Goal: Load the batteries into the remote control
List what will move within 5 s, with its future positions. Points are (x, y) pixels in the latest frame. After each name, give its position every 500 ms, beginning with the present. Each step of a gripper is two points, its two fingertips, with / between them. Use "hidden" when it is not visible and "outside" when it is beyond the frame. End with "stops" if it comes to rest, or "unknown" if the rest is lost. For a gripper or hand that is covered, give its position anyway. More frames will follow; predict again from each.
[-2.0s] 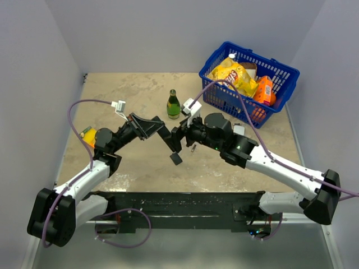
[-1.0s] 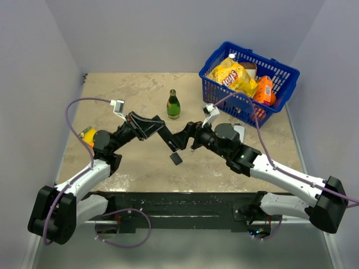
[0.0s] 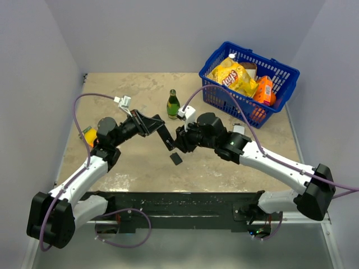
black remote control: (164, 132) (164, 133) (163, 133) (163, 131) (163, 132) (163, 131) (162, 132) (158, 131) stops
robot's left gripper: (162, 121)/(163, 121) (163, 121)/(163, 121) (162, 121)/(163, 121) (162, 120)/(163, 120) (161, 120)/(161, 120) (160, 119)/(161, 119) (159, 119)/(160, 119) (156, 118)/(157, 118) stops
robot's right gripper: (173, 144)/(177, 140) (169, 144)/(172, 141) (167, 145)/(169, 142) (169, 141)/(169, 141) (170, 137)/(170, 137) (169, 138)/(169, 138) (170, 142)/(170, 142) (164, 142)/(164, 142) (163, 143)/(163, 142) (161, 143)/(161, 143) (160, 144)/(162, 142)

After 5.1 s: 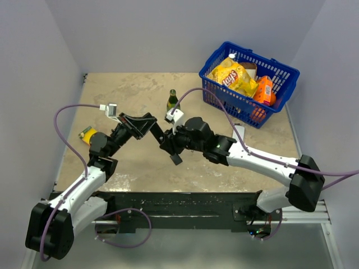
black remote control: (155, 129) (158, 130) (160, 129) (162, 129) (163, 132) stops
robot's left gripper: (155, 118)/(156, 118) (156, 119)/(157, 120) (157, 119)/(158, 119) (158, 120)/(158, 120) (159, 121)/(159, 121) stops
robot's right gripper: (161, 146)/(164, 142) (165, 148)/(170, 142) (165, 148)/(174, 139) (166, 147)/(176, 137) (167, 147)/(178, 135) (173, 136)/(185, 127) (169, 138)/(180, 129) stops

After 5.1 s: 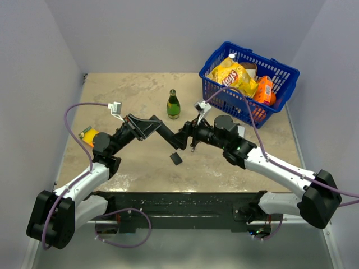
black remote control: (165, 132) (164, 130) (166, 133) (166, 135) (166, 136) (166, 136) (162, 131) (155, 132) (150, 135) stops
robot's left gripper: (161, 121)/(161, 121) (160, 119)/(160, 119) (161, 121)/(161, 121) (164, 125)/(164, 126) (164, 124)/(164, 125) (164, 124)/(164, 125) (160, 119)/(161, 119) (150, 124)/(151, 124) (150, 126)/(152, 126) stops
robot's right gripper: (168, 138)/(179, 131) (170, 143)/(180, 135) (173, 148)/(183, 139) (170, 142)/(177, 134) (170, 142)/(172, 140) (169, 148)/(174, 139) (176, 134)/(189, 123) (191, 141)/(205, 140) (192, 149)/(199, 149) (189, 146)/(194, 146) (192, 149)/(195, 149)

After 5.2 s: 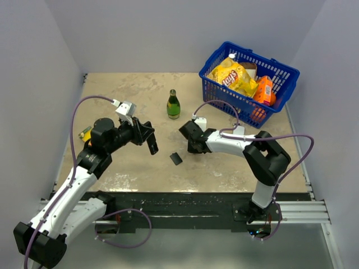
black remote control: (151, 138) (158, 139) (166, 141) (166, 141) (166, 140) (166, 141) (166, 141) (167, 140) (167, 140) (158, 133) (154, 133)
small battery: hidden hidden (177, 142) (175, 149) (174, 151) (173, 150) (173, 149) (176, 152) (187, 171) (187, 175) hidden
robot's left gripper: (151, 128)/(153, 128) (157, 130)/(159, 131) (163, 129)/(164, 129) (163, 128)/(164, 128) (163, 128)/(164, 128) (164, 129)/(165, 129) (165, 130)/(166, 130) (165, 130)/(165, 129) (165, 130)/(166, 130) (156, 124)/(157, 123) (151, 124)/(152, 124)
robot's right gripper: (193, 149)/(194, 149) (189, 143)/(189, 143) (178, 146)/(178, 145) (175, 152)/(175, 152) (177, 154)/(177, 154) (175, 151)/(175, 151) (175, 152)/(175, 152) (175, 150)/(177, 149) (174, 147)/(179, 144) (185, 158)/(193, 154) (186, 176)/(193, 172)

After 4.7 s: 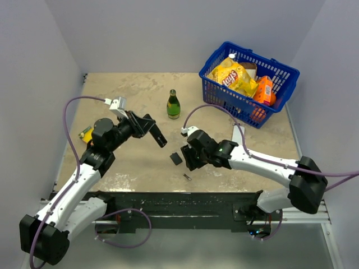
black remote control: (155, 131) (153, 134) (153, 134) (153, 135) (155, 136) (161, 141) (166, 144) (166, 144) (166, 146) (166, 148) (166, 150)
robot's left gripper: (152, 120)/(154, 120) (151, 124)/(152, 124) (151, 124)/(152, 124) (152, 123)/(153, 123) (153, 124)/(154, 124) (159, 129)/(161, 129) (165, 132)/(166, 132) (165, 133)/(166, 133) (165, 135)/(166, 135) (164, 138)/(165, 138) (164, 140)/(165, 139)
robot's right gripper: (187, 165)/(195, 161) (183, 182)/(189, 177) (184, 181)/(186, 179) (187, 184)/(189, 181) (188, 182)/(188, 182) (186, 173)/(186, 173) (181, 165)/(181, 165) (179, 161)/(179, 161) (178, 160)/(178, 160) (179, 162)/(179, 161) (179, 163)/(181, 161)

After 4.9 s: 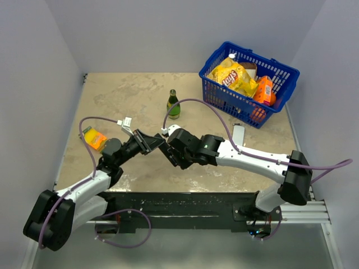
black remote control: (166, 150) (167, 150) (167, 151) (168, 151) (169, 149) (172, 155) (172, 152) (172, 149) (172, 148) (171, 147) (169, 146)
robot's left gripper: (164, 140)/(165, 139) (164, 140)/(165, 139) (165, 141)/(165, 140) (165, 141)/(165, 140) (165, 138)/(165, 137) (168, 151)/(168, 149) (169, 140)/(169, 139) (169, 138)/(169, 137) (169, 137)/(169, 137) (169, 137)/(169, 136) (168, 135)/(167, 134)
robot's right gripper: (179, 162)/(180, 162) (179, 162)/(182, 160) (179, 162)/(182, 160) (174, 157)/(181, 152) (178, 148)/(190, 141) (185, 155)/(196, 149) (184, 159)/(194, 157) (183, 155)/(192, 154) (183, 158)/(189, 157) (182, 158)/(185, 157) (179, 158)/(181, 158)

